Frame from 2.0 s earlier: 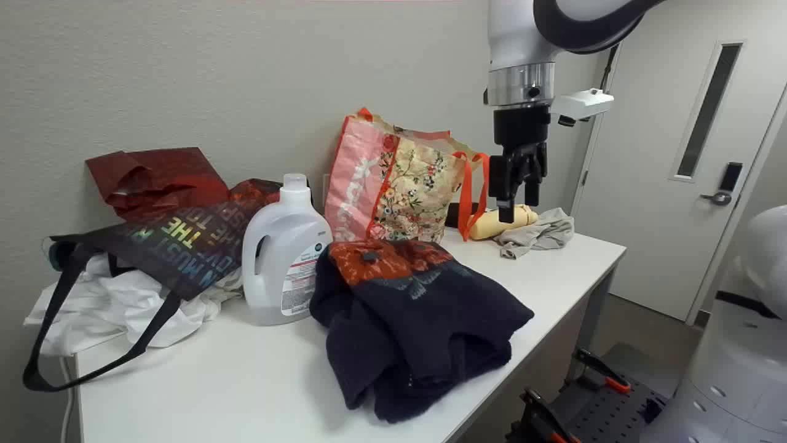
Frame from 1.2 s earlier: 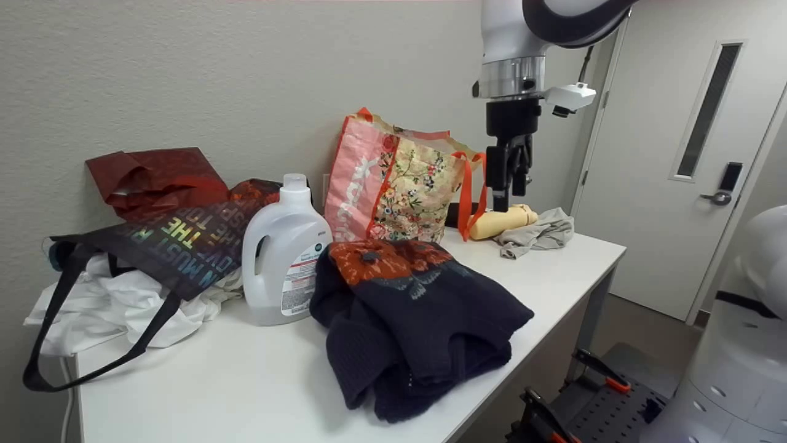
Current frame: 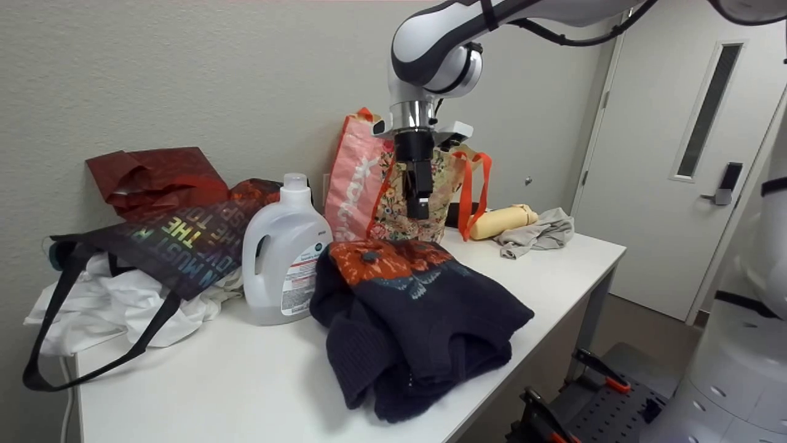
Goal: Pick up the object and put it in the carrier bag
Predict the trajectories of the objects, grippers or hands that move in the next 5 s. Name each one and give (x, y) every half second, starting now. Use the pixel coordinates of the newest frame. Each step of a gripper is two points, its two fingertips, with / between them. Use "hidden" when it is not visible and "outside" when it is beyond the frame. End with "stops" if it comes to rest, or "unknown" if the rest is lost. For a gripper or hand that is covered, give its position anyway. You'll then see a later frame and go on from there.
navy sweater with orange floral print: (412, 315) (412, 315) (412, 315) (414, 317) (415, 319) (416, 317) (414, 300) (411, 284) (401, 225) (389, 155) (387, 95)
gripper: (412, 218)/(423, 220) (387, 229)/(397, 229) (370, 241)/(378, 241) (372, 261)/(380, 261) (382, 270)/(389, 267) (389, 269)/(392, 268) (387, 258)/(389, 256) (388, 208)/(390, 206) (406, 130)/(408, 126) (401, 53)/(403, 49) outside

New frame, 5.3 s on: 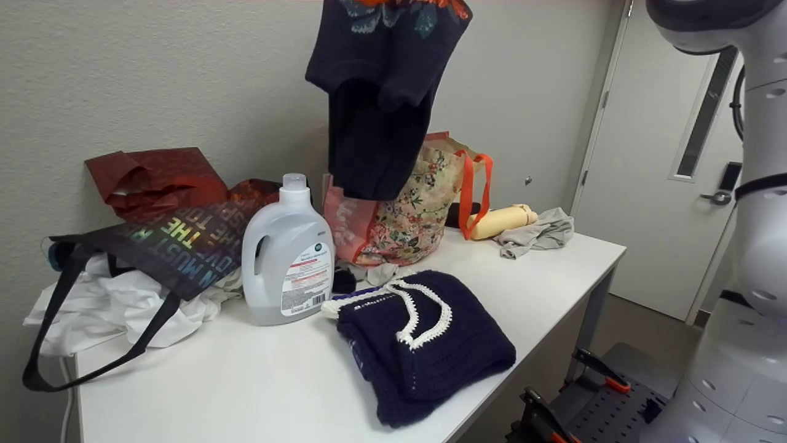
navy sweater with orange floral print: (386, 64) (397, 38) (422, 15) (430, 37) (427, 57) (427, 71) (437, 69) (448, 66) (452, 66) (437, 78) (433, 94)
gripper: outside outside outside outside outside (431, 1)/outside (442, 10)/(438, 10) outside outside (440, 3)/(435, 5) (434, 23)/(430, 25)

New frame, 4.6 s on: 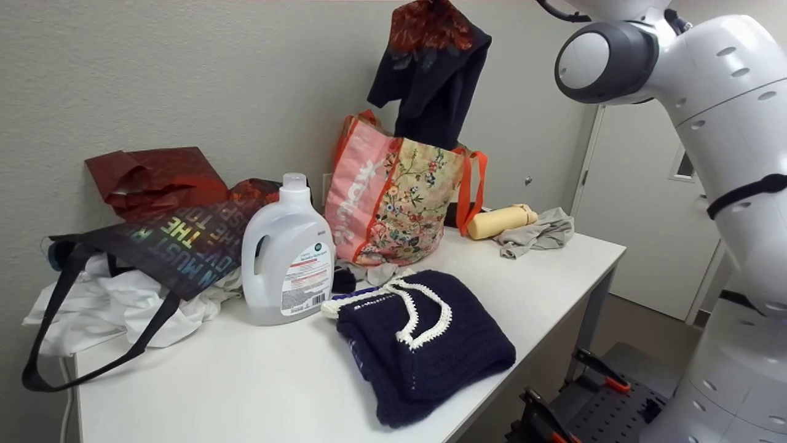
navy sweater with orange floral print: (433, 82) (434, 96) (453, 90) hidden hidden hidden hidden hidden hidden hidden hidden
gripper: (435, 8)/(431, 10) (438, 24)/(434, 26) (460, 13)/(456, 16) (442, 6)/(437, 9) outside/(416, 7) outside/(419, 12) (445, 50)/(425, 62) (477, 106)/(460, 112) (486, 144)/(470, 145) (485, 174)/(469, 175) (478, 196)/(462, 195)

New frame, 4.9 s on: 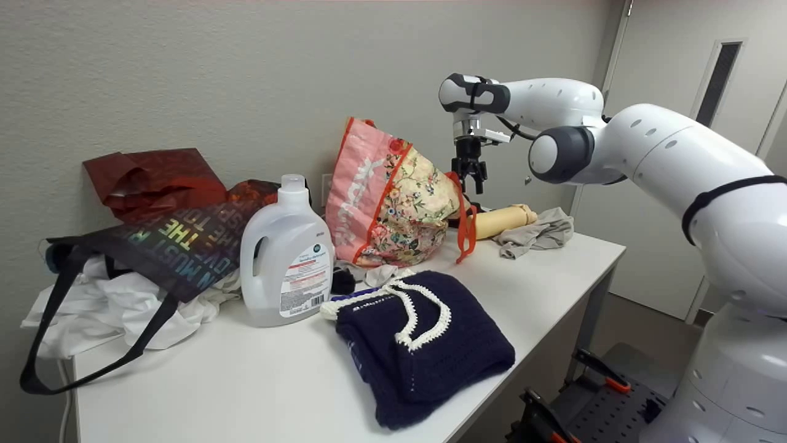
gripper: (479, 194)/(463, 193) (472, 208)/(460, 206) (471, 212)/(468, 212) (465, 209)/(464, 209) (448, 173)/(447, 173) (434, 105)/(433, 105) (441, 106)/(437, 104) (449, 159)/(438, 156) (436, 181)/(426, 175) (433, 179)/(427, 168) (448, 180)/(448, 162)

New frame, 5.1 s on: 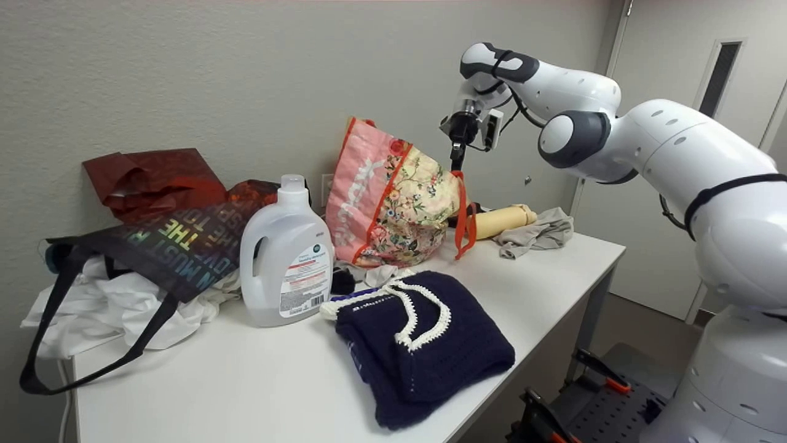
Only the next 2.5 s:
gripper: (452, 179)/(453, 161) (452, 186)/(456, 166) (450, 192)/(452, 181) (445, 180)/(445, 179) (427, 136)/(428, 136) (424, 79)/(424, 78)

